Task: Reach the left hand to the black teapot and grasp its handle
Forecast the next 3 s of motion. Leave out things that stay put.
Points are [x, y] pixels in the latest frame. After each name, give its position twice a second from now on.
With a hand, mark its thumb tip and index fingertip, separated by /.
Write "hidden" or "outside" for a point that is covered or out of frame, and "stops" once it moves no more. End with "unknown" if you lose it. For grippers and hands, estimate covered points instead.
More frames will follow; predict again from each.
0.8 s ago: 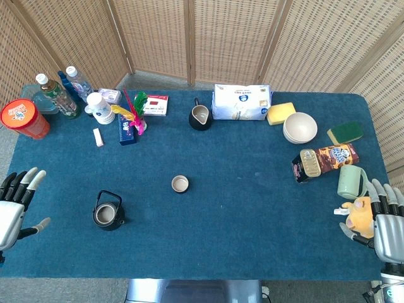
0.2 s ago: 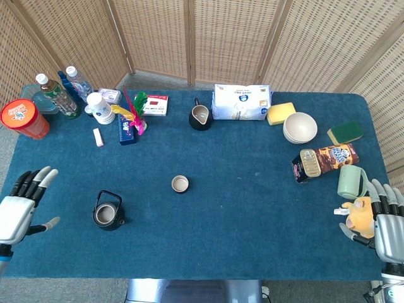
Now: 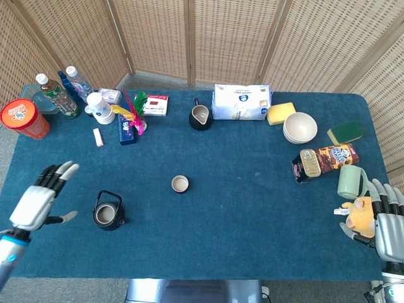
black teapot with handle: [109, 213] [109, 213] [109, 213] [109, 213] [114, 211] [117, 189] [131, 174]
left robot hand: [76, 213]/[78, 165] [102, 203]/[111, 158] [111, 202]/[124, 160] [112, 203]/[133, 166] [116, 192]/[121, 191] [118, 173]/[123, 171] [134, 160]/[140, 158]

